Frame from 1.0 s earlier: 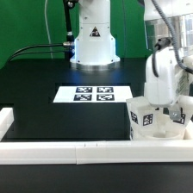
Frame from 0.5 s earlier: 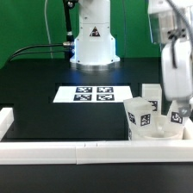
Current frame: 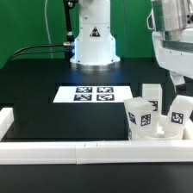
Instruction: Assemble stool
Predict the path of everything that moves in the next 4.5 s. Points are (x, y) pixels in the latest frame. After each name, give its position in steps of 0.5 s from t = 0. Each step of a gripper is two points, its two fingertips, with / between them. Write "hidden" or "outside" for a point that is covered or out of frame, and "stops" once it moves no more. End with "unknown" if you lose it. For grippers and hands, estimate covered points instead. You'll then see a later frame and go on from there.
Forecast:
white round stool seat: (157, 132) (157, 132) (157, 132) (157, 132) (157, 132) (156, 132) (156, 131) (155, 127) (153, 129) (153, 129)
white stool leg: (178, 115) (178, 115) (178, 115) (178, 115) (178, 116) (177, 116) (175, 117) (167, 115) (161, 117) (161, 117)
white stool leg: (140, 116) (140, 116) (140, 116) (140, 116) (140, 116) (139, 116) (137, 112) (137, 100) (132, 105) (132, 105)
white stool leg: (152, 103) (152, 103) (152, 103) (152, 103) (152, 103) (153, 103) (161, 103) (171, 99) (167, 102) (167, 102)
gripper: (182, 95)/outside (177, 95)/outside (171, 97)/outside (167, 101)/outside (183, 105)/outside (176, 117)/(186, 104) (174, 113)/(185, 108) (159, 109)/(178, 110) (150, 109)/(174, 113) (136, 93)/(175, 98)

